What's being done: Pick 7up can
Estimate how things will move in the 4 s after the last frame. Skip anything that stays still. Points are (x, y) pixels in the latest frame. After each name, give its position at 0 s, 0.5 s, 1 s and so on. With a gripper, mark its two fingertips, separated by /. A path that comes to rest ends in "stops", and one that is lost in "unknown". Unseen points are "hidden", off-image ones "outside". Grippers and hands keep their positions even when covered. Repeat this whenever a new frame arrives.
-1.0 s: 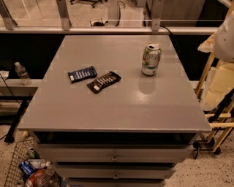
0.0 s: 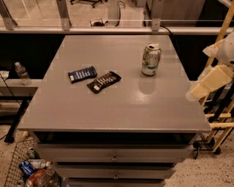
robot gripper: (188, 98)/(194, 84) (180, 88)/(186, 78) (173, 83)/(180, 73) (165, 78)/(172, 69) (155, 73)/(163, 65) (145, 68)/(154, 60) (136, 64)/(147, 56) (135, 60)/(144, 54) (136, 56)/(142, 52)

